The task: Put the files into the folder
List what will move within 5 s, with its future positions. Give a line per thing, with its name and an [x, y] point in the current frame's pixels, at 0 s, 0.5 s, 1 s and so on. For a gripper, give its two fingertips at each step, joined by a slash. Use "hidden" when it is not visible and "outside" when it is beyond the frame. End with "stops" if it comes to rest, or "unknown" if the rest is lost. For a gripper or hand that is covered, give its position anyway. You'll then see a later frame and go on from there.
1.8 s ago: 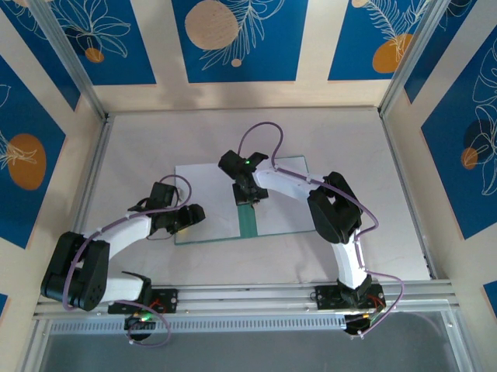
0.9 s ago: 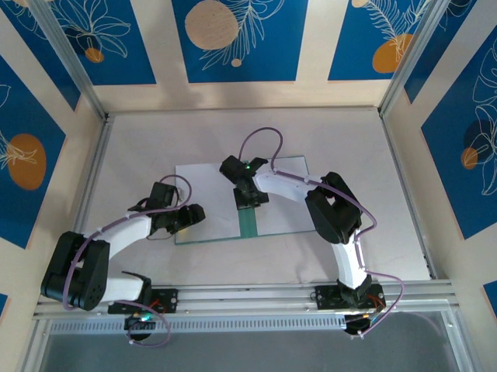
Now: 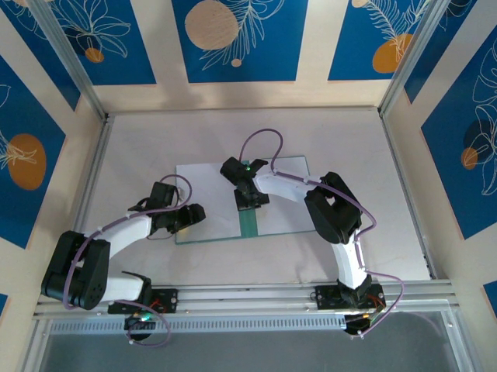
robot's left gripper: [187, 224]/[203, 216] [187, 224]/[203, 216] [188, 223]/[203, 216] [188, 223]/[203, 216] [188, 223]/[203, 216] [188, 223]/[203, 216] [188, 223]/[204, 216] [186, 221]/[203, 214] [170, 213]/[195, 205] [172, 241]/[193, 229] [178, 240]/[192, 231]
robot's right gripper: [253, 205]/[254, 205] [253, 205]/[254, 205] [254, 206]/[254, 206] [254, 207]/[254, 207] [253, 207]/[254, 207] [254, 206]/[254, 206] [255, 201]/[256, 200] [259, 179]/[264, 179] [278, 180]/[287, 181] [281, 184]/[291, 186] [280, 187]/[291, 189]

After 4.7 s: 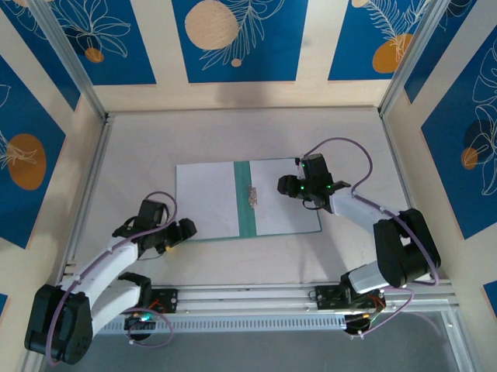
green folder with white papers: [245, 200] [249, 197] [259, 190] [261, 187] [240, 175] [234, 170] [245, 174] [250, 176] [254, 178] stops
robot's left gripper: [175, 241]/[193, 231] [181, 236]/[191, 229] [191, 220]/[197, 215] [198, 217]/[199, 216] [185, 190]/[185, 190] [182, 181]/[182, 181] [209, 174]/[209, 174] [251, 182]/[251, 182] [274, 189]/[279, 191] [274, 172]/[296, 177] [197, 149]/[228, 153]
robot's right gripper: [281, 184]/[291, 186] [280, 186]/[290, 187] [280, 184]/[290, 186] [280, 184]/[290, 185] [282, 176]/[292, 178] [285, 170]/[296, 172] [295, 170]/[306, 172] [304, 169]/[315, 173] [311, 170]/[321, 174] [314, 172]/[325, 177] [324, 166]/[346, 176]

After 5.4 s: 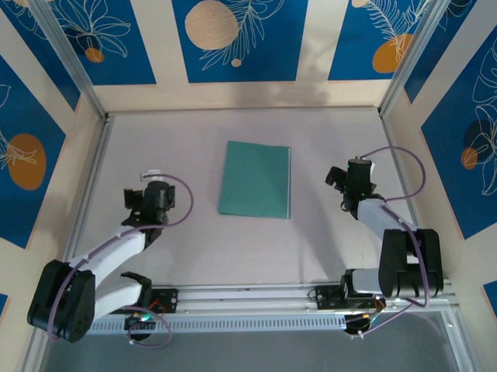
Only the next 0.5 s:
robot's right gripper: [336, 173]/[361, 184] [320, 170]/[346, 173]

